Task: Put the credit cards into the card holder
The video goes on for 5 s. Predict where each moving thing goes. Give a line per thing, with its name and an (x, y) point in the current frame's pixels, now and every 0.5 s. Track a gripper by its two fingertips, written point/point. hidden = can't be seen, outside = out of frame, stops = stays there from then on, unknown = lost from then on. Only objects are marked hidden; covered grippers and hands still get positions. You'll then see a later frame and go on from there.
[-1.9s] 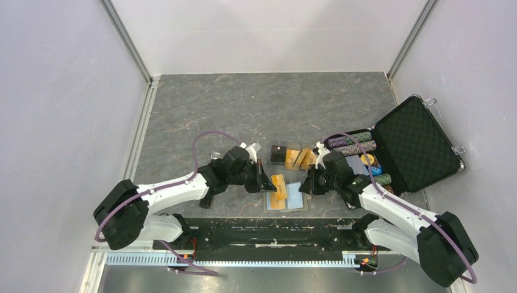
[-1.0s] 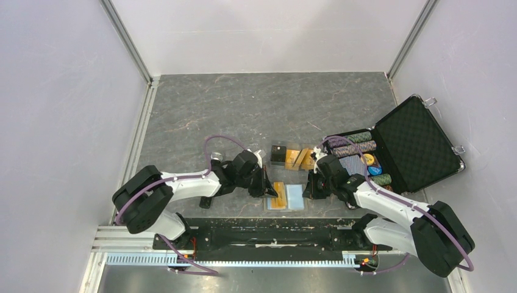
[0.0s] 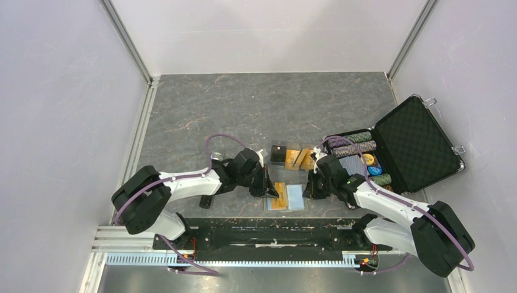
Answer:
orange credit card: (281, 194) (282, 196) (285, 198) (289, 198) stops
robot's left gripper: (278, 195)/(278, 195) (279, 196)/(279, 196) (281, 200)/(281, 200) (285, 198)/(285, 198) (285, 199)/(289, 198) (287, 197)/(295, 196) (286, 197)/(299, 195) (276, 180)/(290, 179) (255, 164)/(267, 159) (253, 171)/(265, 167) (253, 174)/(264, 170)
robot's right gripper: (303, 195)/(303, 195) (303, 195)/(303, 195) (303, 195)/(304, 195) (303, 195)/(304, 195) (303, 195)/(304, 195) (303, 195)/(304, 195) (302, 193)/(304, 192) (291, 156)/(295, 155) (284, 155)/(298, 155) (280, 158)/(289, 158) (280, 154)/(282, 154)

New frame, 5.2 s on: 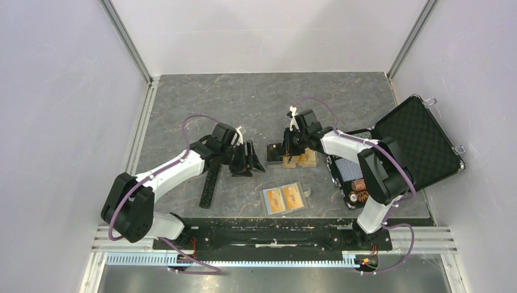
black credit card: (275, 152) (275, 153) (275, 153) (274, 153) (270, 153) (267, 152) (265, 153) (262, 154) stops
clear tray of cards: (292, 155) (292, 155) (292, 155) (291, 154) (287, 152) (284, 151) (281, 151) stops
robot's left gripper: (253, 174)/(264, 171) (252, 176)/(263, 172) (252, 176)/(263, 172) (252, 175)/(263, 171) (252, 174)/(263, 171) (251, 174)/(262, 170) (250, 176)/(261, 172) (250, 176)/(261, 172) (244, 178)/(256, 175) (233, 177)/(246, 176) (229, 178)/(242, 177)
robot's right gripper: (280, 154)/(282, 154) (281, 156)/(285, 156) (280, 151)/(280, 151) (271, 153)/(286, 152) (273, 152)/(273, 152) (275, 155)/(278, 154) (274, 155)/(277, 155) (270, 156)/(270, 156) stops

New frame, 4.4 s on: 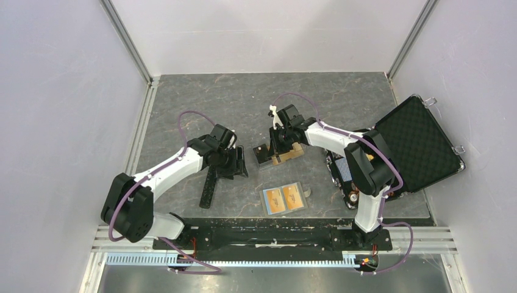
clear tray of cards: (279, 151) (278, 151) (276, 151) (272, 151) (268, 151) stops
robot's right gripper: (270, 155)/(270, 155) (267, 155)/(269, 155) (262, 156)/(269, 155) (261, 160)/(267, 159) (260, 157)/(261, 157) (262, 157)/(262, 157) (262, 156)/(262, 156) (262, 156)/(262, 156) (262, 157)/(262, 156) (258, 157)/(258, 157) (252, 159)/(252, 159)

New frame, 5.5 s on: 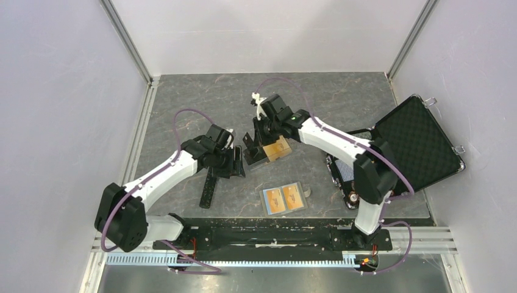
black credit card: (250, 144) (274, 146) (275, 147) (274, 150) (273, 150) (272, 151) (273, 154) (280, 162) (291, 180) (299, 192) (299, 192)
robot's left gripper: (230, 176)/(244, 175) (250, 165)/(261, 162) (265, 156)/(272, 151) (269, 153)/(272, 151) (267, 156)/(272, 153) (271, 155)/(271, 155) (268, 161)/(270, 160) (261, 177)/(264, 175) (264, 201)/(270, 199) stops
robot's right gripper: (255, 144)/(255, 144) (279, 147)/(279, 147) (281, 151)/(281, 151) (279, 153)/(279, 153) (279, 153)/(279, 153) (277, 154)/(280, 155) (276, 155)/(276, 155) (290, 160)/(290, 160) (303, 186)/(303, 186) (303, 191)/(303, 191) (303, 192)/(303, 192)

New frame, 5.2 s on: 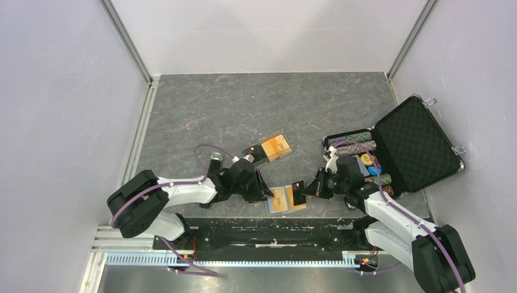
black credit card: (299, 193) (299, 193) (298, 193) (299, 189) (302, 179) (307, 178) (302, 182) (292, 189) (285, 194) (281, 194) (278, 192)
card holder with blue sleeves: (287, 199) (288, 199) (289, 198) (288, 197) (284, 195) (282, 194) (282, 194) (281, 193) stops
robot's left gripper: (267, 198)/(273, 195) (269, 195)/(276, 192) (273, 197)/(279, 195) (281, 191)/(288, 189) (284, 190)/(284, 190) (297, 198)/(306, 197) (284, 191)/(293, 190) (266, 191)/(271, 190) (260, 193)/(264, 192) (259, 195)/(261, 194) (257, 195)/(260, 195)
robot's right gripper: (303, 192)/(303, 192) (303, 193)/(303, 193) (302, 193)/(302, 193) (302, 193)/(302, 193) (305, 178)/(305, 178) (311, 177)/(311, 177) (307, 180)/(307, 180) (294, 194)/(294, 194) (291, 193)/(291, 193) (287, 196)/(287, 196) (282, 190)/(282, 190)

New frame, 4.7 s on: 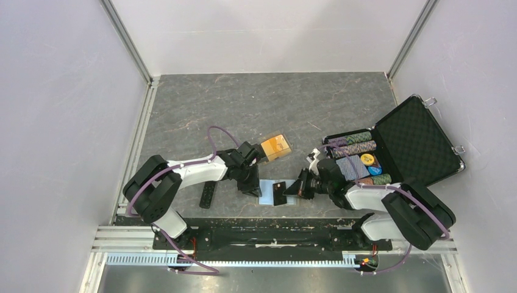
black credit card: (279, 193) (277, 191) (272, 193) (265, 196) stops
robot's left gripper: (258, 195)/(260, 195) (257, 195)/(260, 195) (257, 196)/(260, 195) (255, 197)/(259, 197) (252, 198)/(260, 197) (243, 180)/(256, 175) (237, 165)/(248, 158) (234, 166)/(246, 160) (234, 168)/(246, 162) stops
robot's right gripper: (284, 193)/(284, 193) (282, 190)/(282, 190) (277, 193)/(277, 193) (268, 198)/(269, 198) (260, 197)/(267, 199) (255, 180)/(271, 177) (254, 137)/(270, 134) (257, 155)/(265, 153) (252, 155)/(252, 155) stops

